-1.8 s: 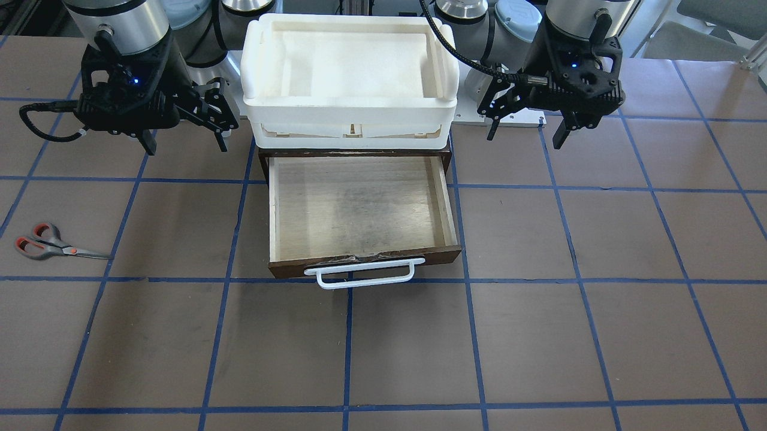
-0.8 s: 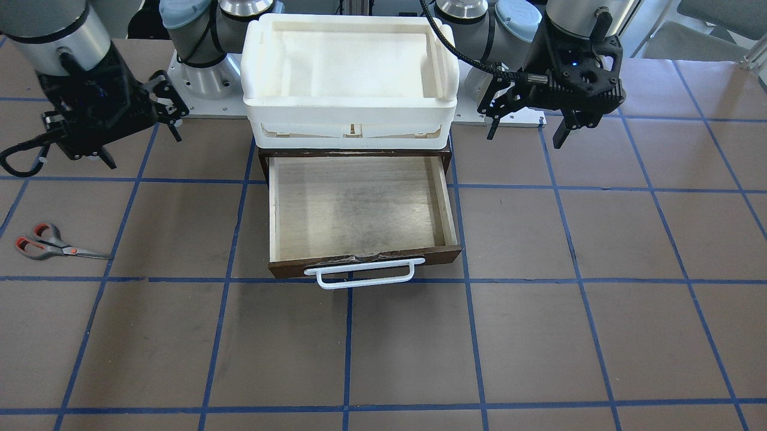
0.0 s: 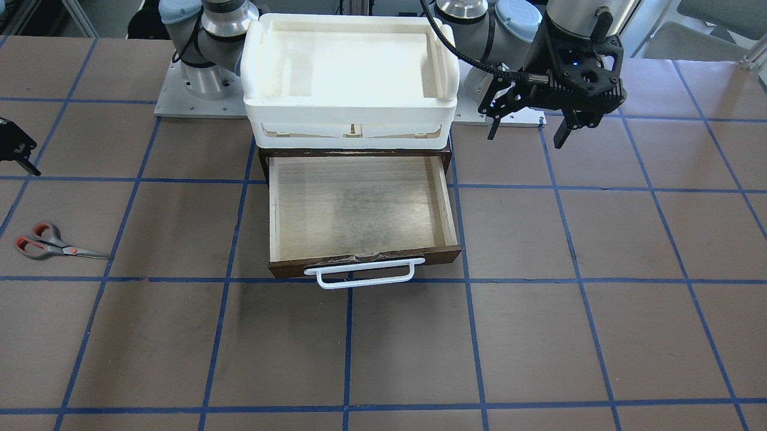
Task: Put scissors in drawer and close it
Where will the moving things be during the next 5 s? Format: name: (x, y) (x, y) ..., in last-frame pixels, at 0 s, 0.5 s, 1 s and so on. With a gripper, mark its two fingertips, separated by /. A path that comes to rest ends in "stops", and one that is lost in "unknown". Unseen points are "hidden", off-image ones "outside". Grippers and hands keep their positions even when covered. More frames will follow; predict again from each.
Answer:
orange-handled scissors: (58, 245) (58, 245) (58, 245) (58, 245) (58, 245) (58, 245) (58, 245) (47, 253) (35, 261) (107, 257) (218, 249)
robot's right gripper: (44, 174)/(8, 213) (49, 197)/(25, 239) (58, 218)/(37, 257) (81, 224)/(62, 262) (84, 226)/(66, 261) (81, 233)/(70, 255) (80, 234)/(70, 253) (76, 238)/(70, 251) (44, 250)/(36, 263) (86, 257)/(78, 272) (216, 243)/(208, 259)

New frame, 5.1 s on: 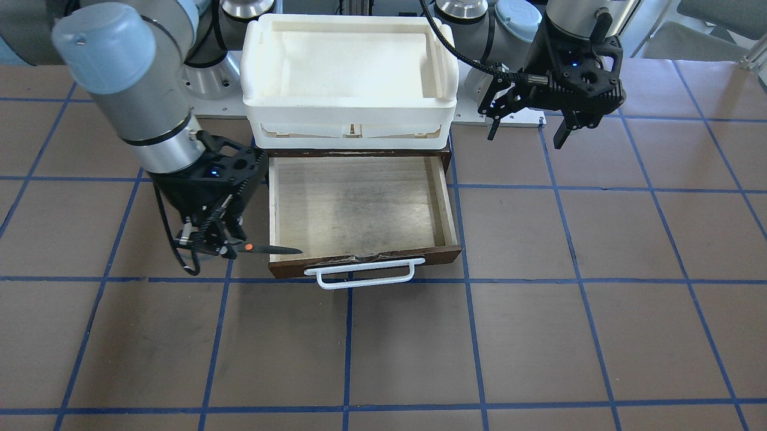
orange-handled scissors: (246, 247) (298, 236) (348, 225) (348, 216) (348, 207) stops
robot's left gripper: (555, 141)/(493, 134) (555, 141)/(493, 134) (555, 141)/(493, 134) (555, 141)/(493, 134) (555, 142)/(493, 135) (555, 142)/(493, 135) (555, 142)/(493, 135) (550, 146)/(488, 139) (543, 172)/(483, 171) (473, 229)/(415, 230) (425, 285)/(366, 286)
robot's right gripper: (246, 238)/(238, 254) (334, 229)/(329, 243) (358, 212)/(357, 226) (363, 195)/(363, 209) (361, 190)/(361, 204) (360, 189)/(360, 202) (361, 179)/(359, 209) (358, 171)/(352, 216) (265, 150)/(230, 195) (213, 140)/(149, 164) (210, 144)/(144, 150)

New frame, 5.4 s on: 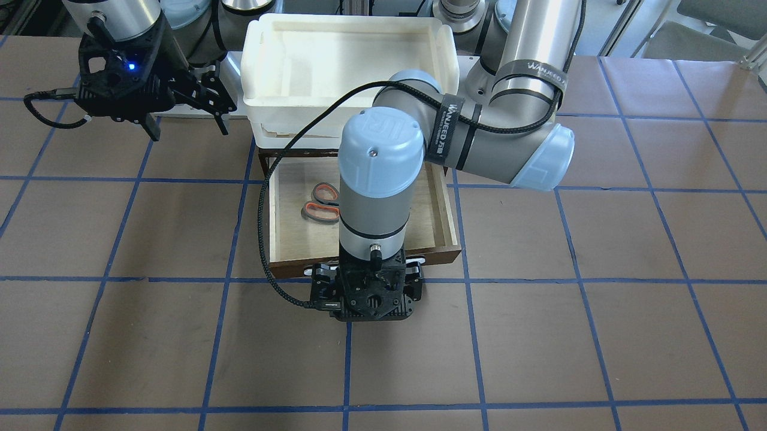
orange-handled scissors: (350, 206) (350, 206) (350, 206) (350, 206) (350, 204) (349, 201) (348, 197) (348, 189) hidden hidden hidden
wooden drawer with white handle: (362, 217) (362, 217) (362, 217) (362, 217) (361, 215) (360, 211) (358, 206) (357, 199) (356, 191) (355, 183) (355, 176)
robot's left gripper: (396, 304)/(340, 307) (393, 306)/(342, 309) (405, 313)/(357, 321) (405, 302)/(360, 312) (401, 298)/(356, 308) (400, 290)/(355, 301) (390, 275)/(345, 288) (388, 264)/(343, 277) (382, 256)/(336, 268) (371, 240)/(324, 249) (372, 227)/(325, 226)

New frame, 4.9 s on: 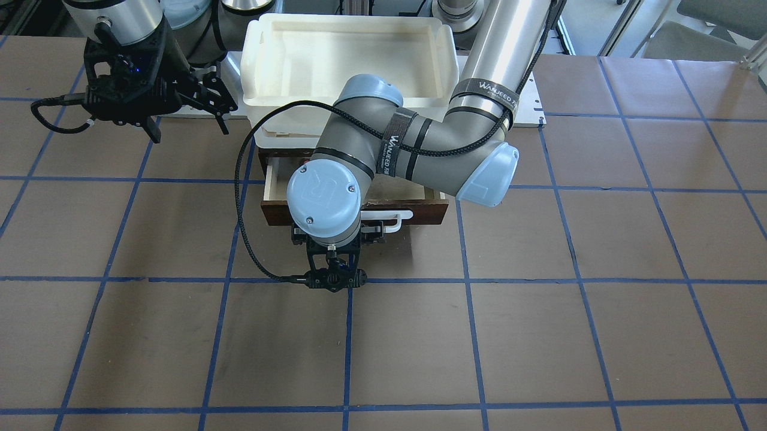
wooden drawer with white handle: (355, 177) (355, 172) (355, 167) stops
robot's left gripper: (370, 231)/(323, 232) (375, 216)/(329, 211) (373, 194)/(329, 187) (375, 189)/(330, 183) (377, 190)/(332, 184) (373, 207)/(325, 202) (391, 185)/(334, 180) (430, 161)/(369, 158) (491, 154)/(429, 156) (533, 138)/(472, 139) (547, 151)/(486, 153)

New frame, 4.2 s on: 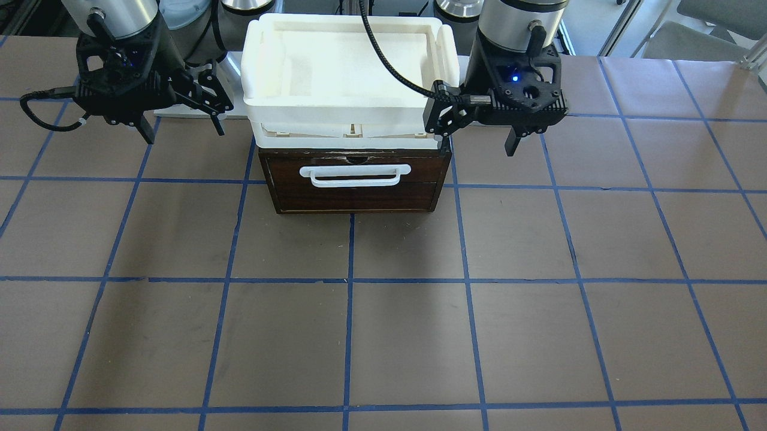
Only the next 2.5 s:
robot's left gripper: (508, 149)/(445, 150) (540, 138)/(480, 140) (551, 159)/(488, 161) (553, 169)/(488, 171) stops

